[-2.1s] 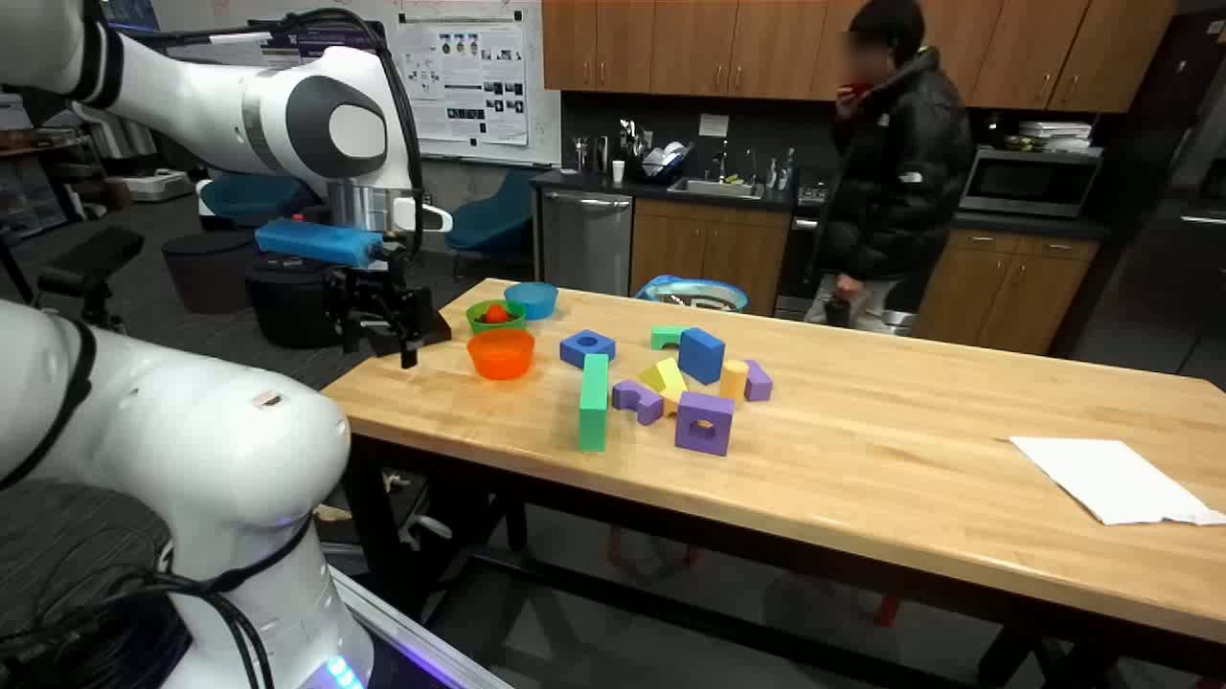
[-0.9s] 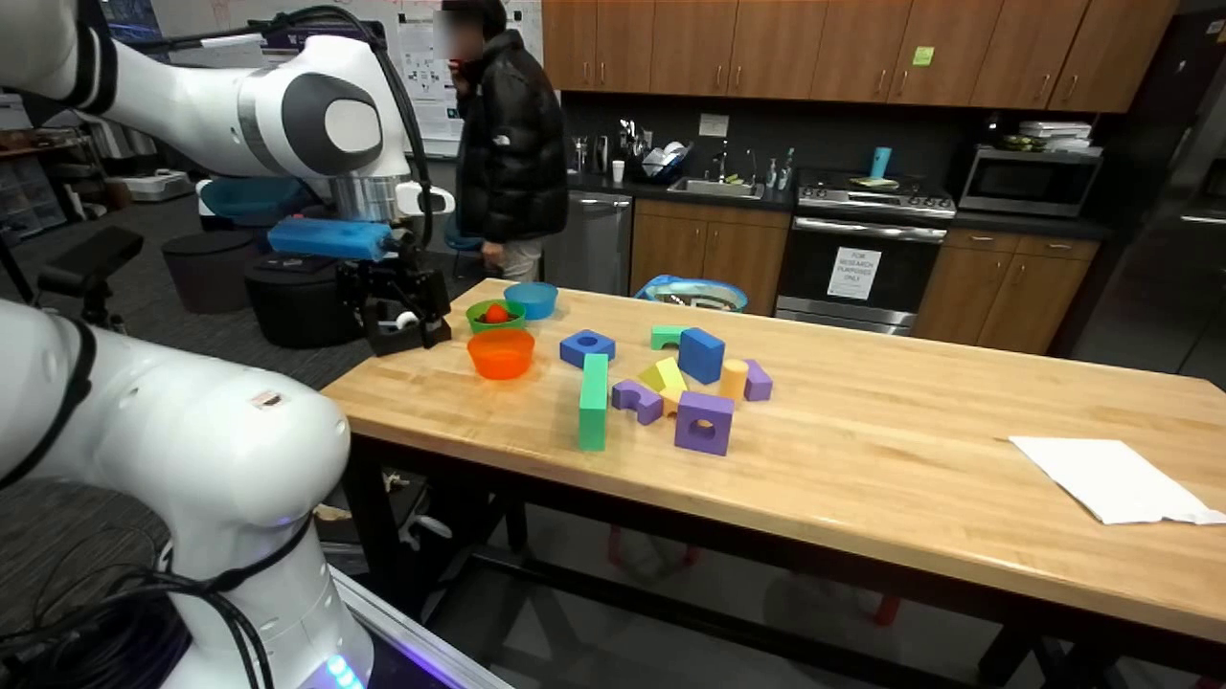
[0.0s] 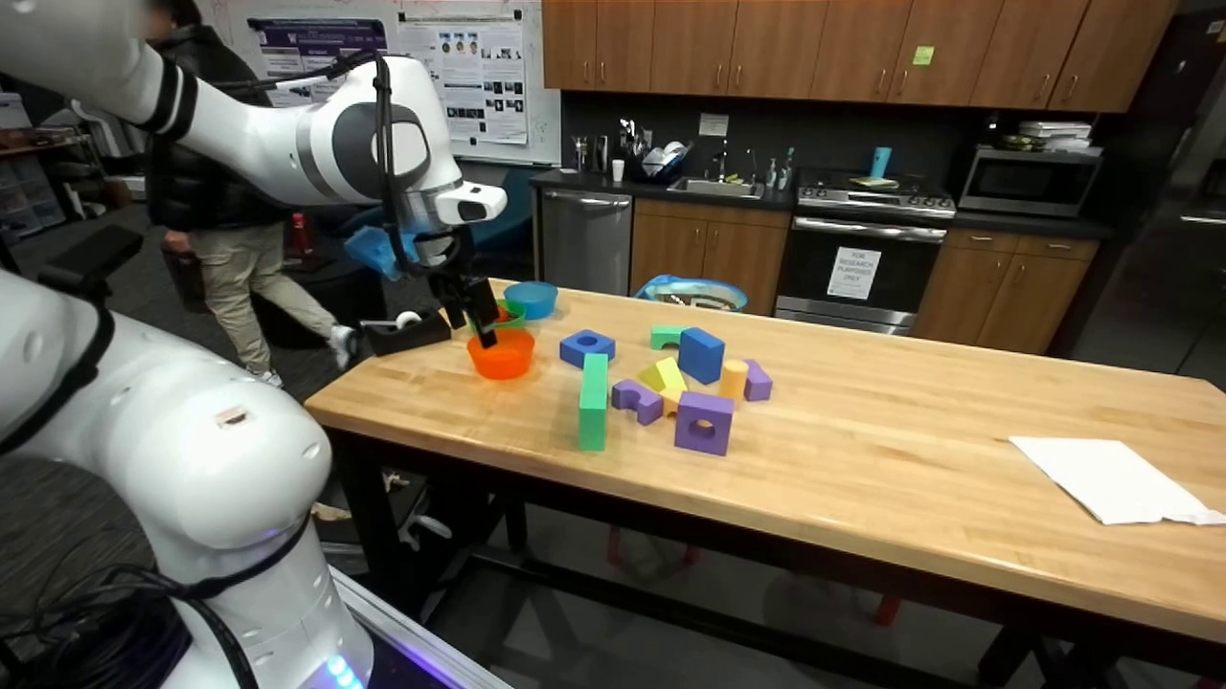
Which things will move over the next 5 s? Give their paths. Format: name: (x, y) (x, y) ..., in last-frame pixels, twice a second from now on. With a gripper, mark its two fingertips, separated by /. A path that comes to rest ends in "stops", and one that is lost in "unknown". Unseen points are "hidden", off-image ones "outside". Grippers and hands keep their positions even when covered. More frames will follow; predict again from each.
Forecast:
gripper: (491, 348)/(462, 330) (496, 346)/(469, 328) (490, 344)/(454, 331) (519, 338)/(474, 328) (549, 349)/(503, 338) (569, 356)/(524, 345) (573, 351)/(526, 343) (587, 335)/(534, 333) (622, 332)/(565, 332) (660, 366)/(602, 363) (659, 373)/(601, 371)

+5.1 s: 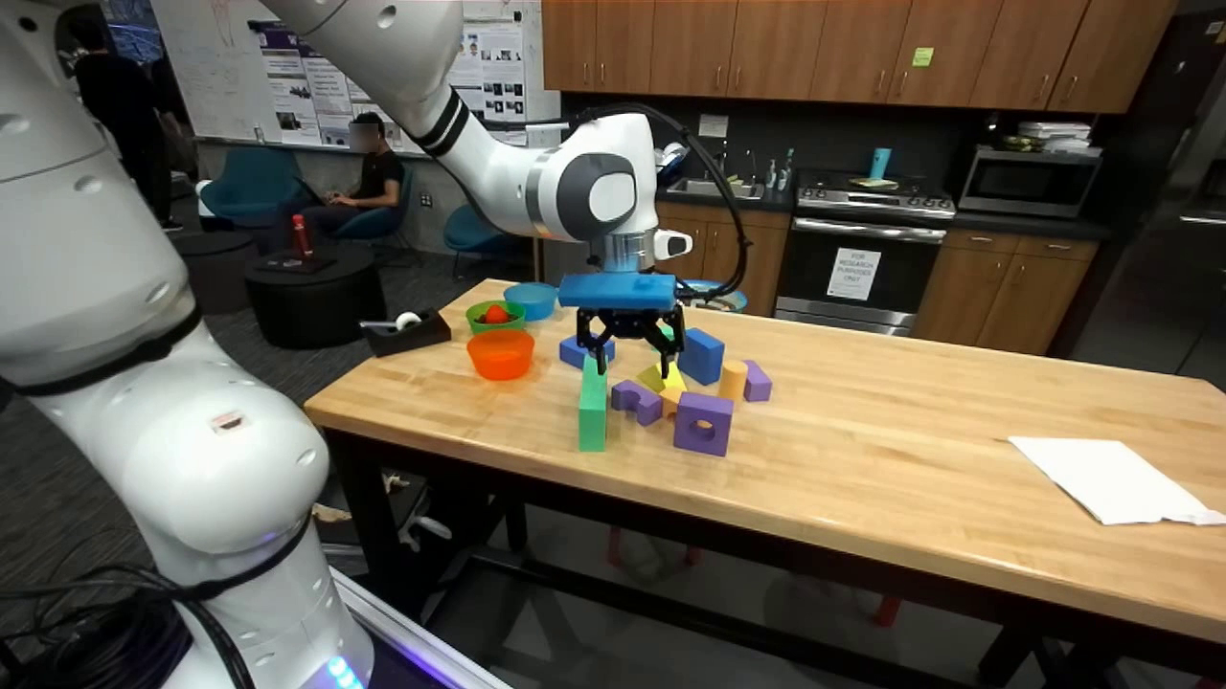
gripper: (663, 378)/(606, 374) (650, 380)/(604, 366) (642, 376)/(600, 361) (639, 383)/(611, 362) (652, 401)/(644, 372) (667, 405)/(680, 373) (681, 413)/(705, 383) (694, 423)/(715, 390) (696, 429)/(707, 406) (699, 427)/(705, 412) (695, 413)/(698, 398)

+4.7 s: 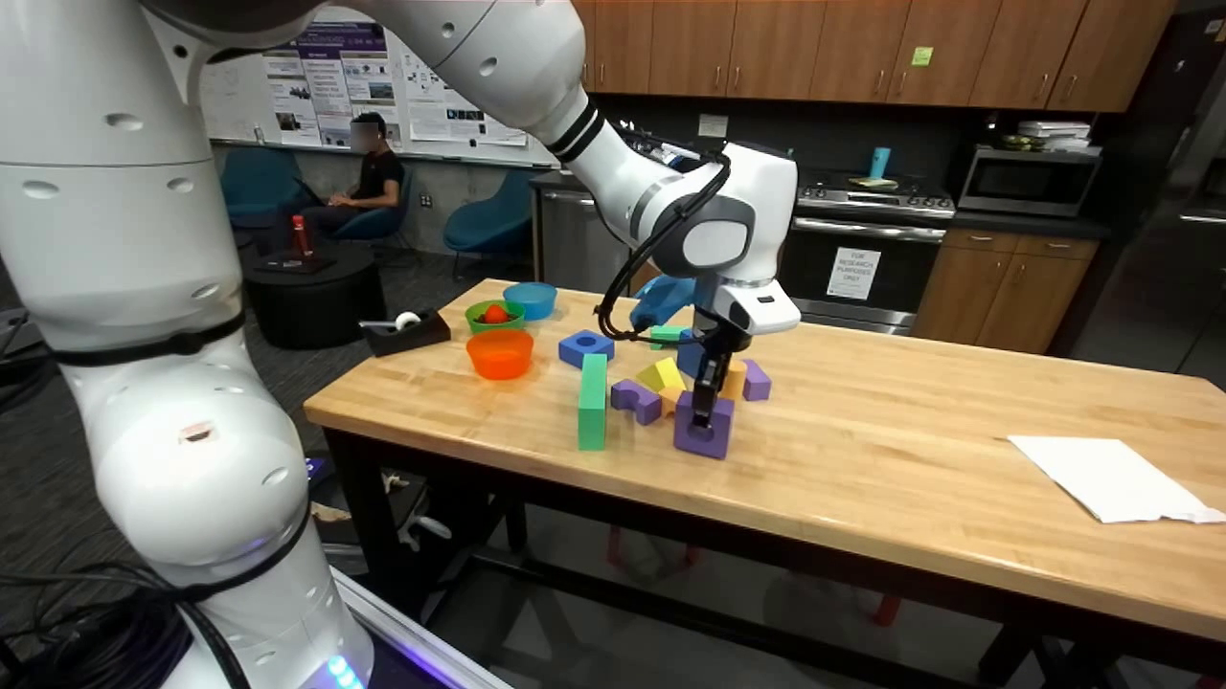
purple rectangular block with hole: (703, 425) (687, 393) (660, 380) (632, 369) (609, 349) (597, 358) stops
gripper: (699, 426)/(705, 411) (685, 394)/(684, 378) (659, 365)/(649, 351) (640, 364)/(621, 355) (621, 340)/(596, 337) (606, 348)/(579, 350) (604, 355)/(577, 360) (605, 354)/(579, 359) (605, 354)/(578, 360) (620, 344)/(567, 355) (628, 326)/(568, 338)

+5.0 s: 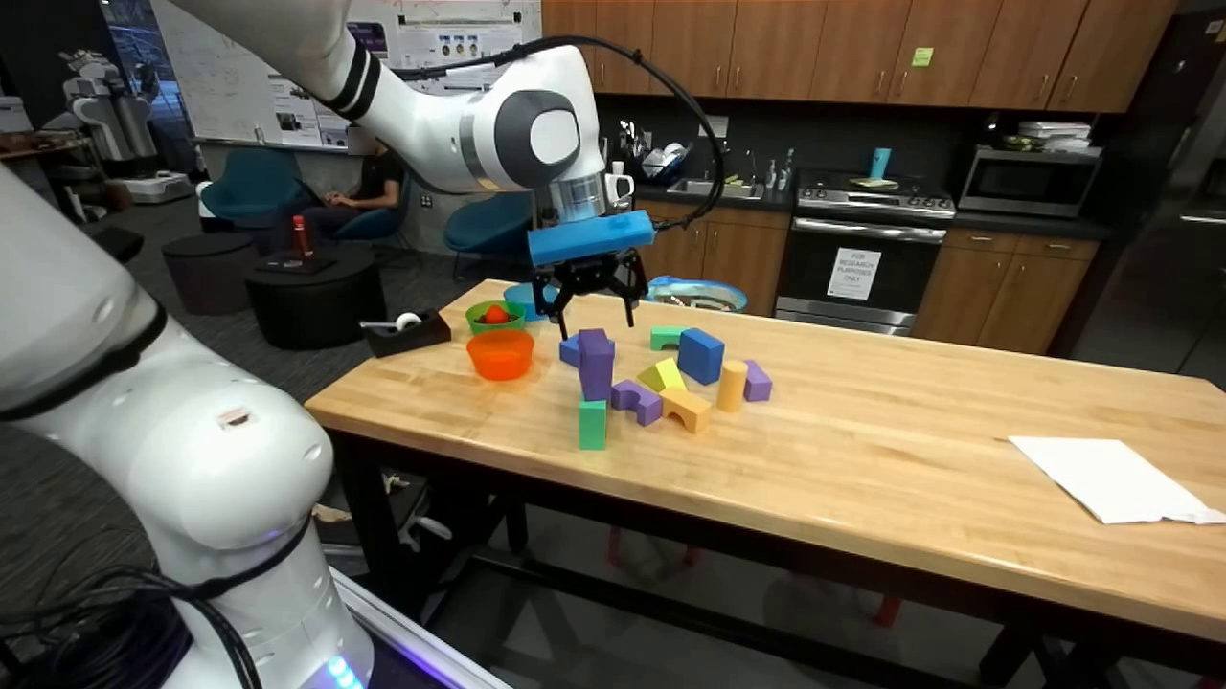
gripper: (628, 326)/(568, 338) (612, 311)/(552, 316) (577, 300)/(522, 296) (575, 301)/(522, 295) (549, 319)/(490, 308) (553, 290)/(492, 278) (555, 276)/(497, 264) (562, 283)/(508, 272) (567, 297)/(516, 288) (569, 306)/(520, 297) (579, 298)/(529, 295)

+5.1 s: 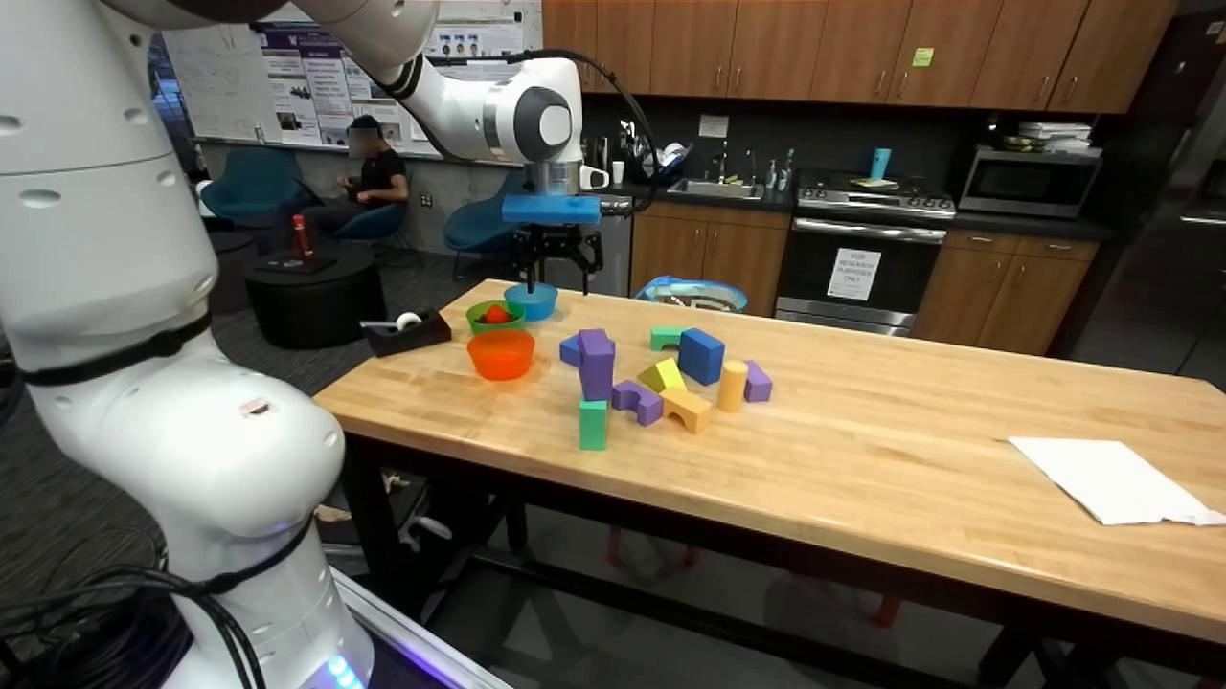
gripper: (584, 294)/(534, 293) (608, 279)/(559, 283) (642, 279)/(592, 284) (665, 276)/(614, 282) (674, 290)/(623, 299) (666, 305)/(620, 315) (674, 318)/(633, 332) (672, 321)/(631, 335) (676, 321)/(636, 337) (670, 334)/(634, 350) (669, 345)/(633, 360)

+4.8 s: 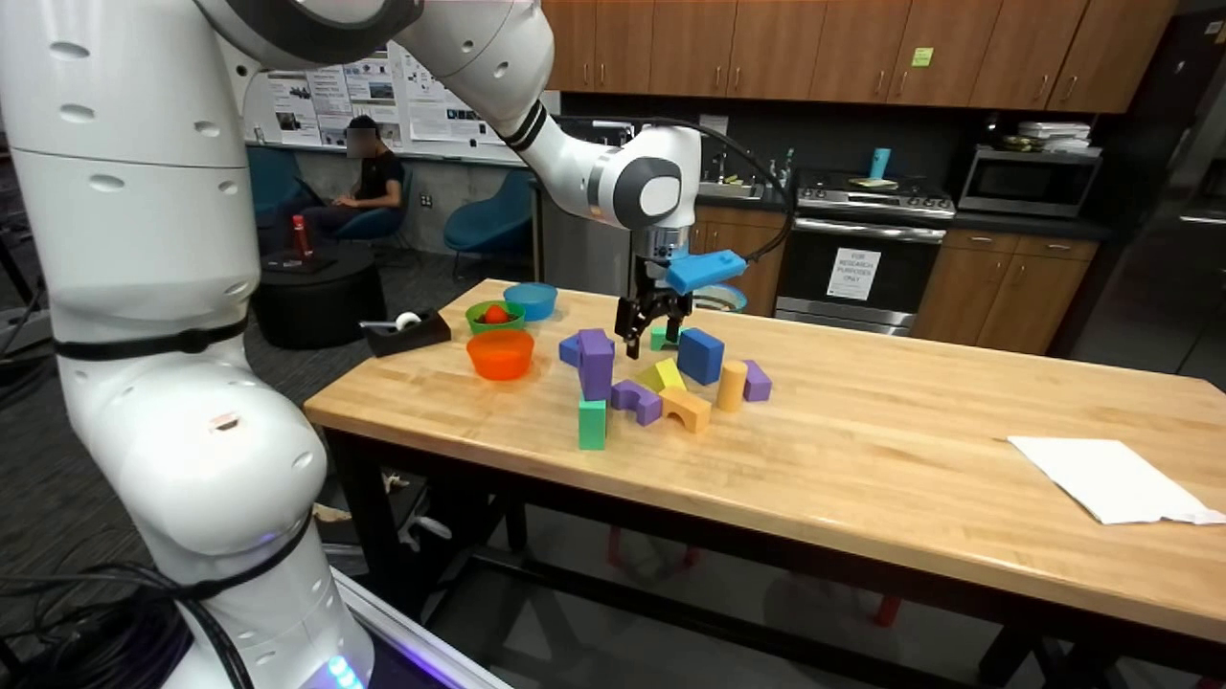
yellow triangular block: (663, 377) (663, 377) (663, 377) (663, 377) (663, 376) (663, 376) (665, 371) (678, 343) (670, 299) (669, 289) (669, 303)
gripper: (669, 343)/(633, 358) (669, 344)/(634, 359) (668, 349)/(632, 364) (672, 355)/(636, 371) (678, 358)/(642, 374) (670, 367)/(653, 375) (671, 364)/(655, 371) (682, 328)/(667, 336) (674, 281)/(657, 290) (674, 269)/(654, 276) (677, 289)/(654, 295)

